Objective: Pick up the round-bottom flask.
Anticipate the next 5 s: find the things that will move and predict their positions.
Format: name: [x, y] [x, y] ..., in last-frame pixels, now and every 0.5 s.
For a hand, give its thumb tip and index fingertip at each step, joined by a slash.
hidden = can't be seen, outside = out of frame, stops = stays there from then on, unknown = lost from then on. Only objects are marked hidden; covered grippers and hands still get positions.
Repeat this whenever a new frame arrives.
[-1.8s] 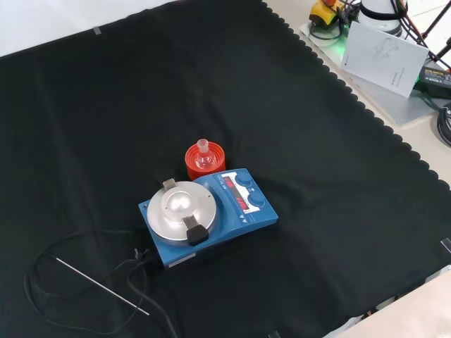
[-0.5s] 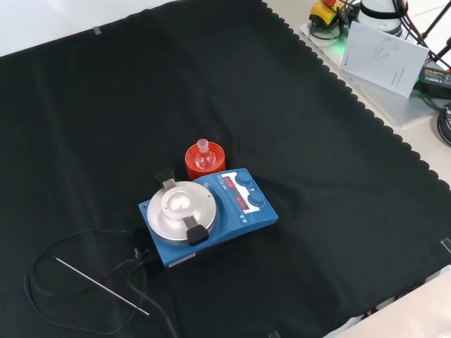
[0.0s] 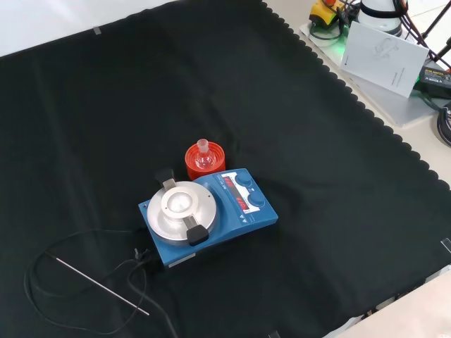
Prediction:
white and black five-fingered robot hand: outside outside outside outside outside outside outside [274, 20]/[232, 27] [274, 24]/[231, 33] [275, 36]/[233, 48] [271, 47]/[230, 61]

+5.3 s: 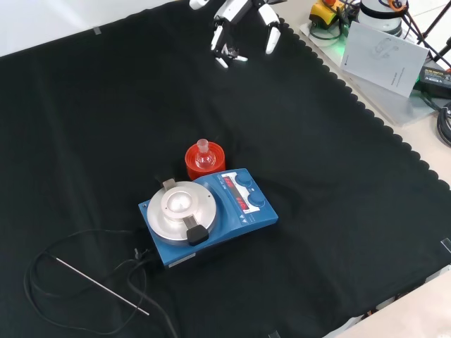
white and black five-fingered robot hand: [267, 54]/[227, 68] [264, 60]/[224, 74] [254, 76]/[216, 92] [240, 83]/[201, 97] [235, 97]/[195, 111] [231, 108]/[192, 122] [228, 118]/[188, 133] [224, 123]/[182, 138] [218, 125]/[176, 140] [214, 127]/[171, 143] [217, 131]/[173, 149]

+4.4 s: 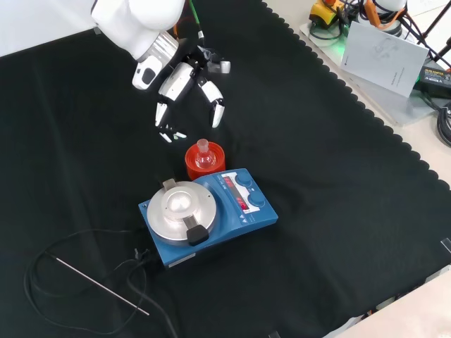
white and black five-fingered robot hand: [214, 127]/[171, 142] [216, 130]/[173, 148] [219, 134]/[175, 153] [221, 136]/[177, 155] [223, 139]/[178, 157] [223, 140]/[178, 158] [223, 142]/[181, 158] [223, 143]/[187, 157] [220, 144]/[197, 152] [218, 144]/[197, 151] [221, 148]/[192, 160]

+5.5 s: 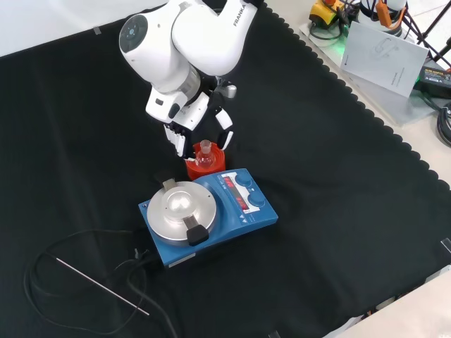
clear glass round-bottom flask: [205, 156] [205, 156] [205, 156] [205, 156] [206, 156] [207, 154] [207, 151] [208, 146] [211, 139] [214, 133] [216, 125]
white and black five-fingered robot hand: [221, 149]/[195, 159] [220, 150]/[198, 158] [219, 150]/[200, 156] [218, 150]/[202, 155] [217, 151]/[203, 154] [217, 149]/[204, 152] [217, 146]/[205, 148] [219, 141]/[207, 143] [223, 135]/[210, 137] [226, 128]/[214, 130] [228, 119]/[217, 120]

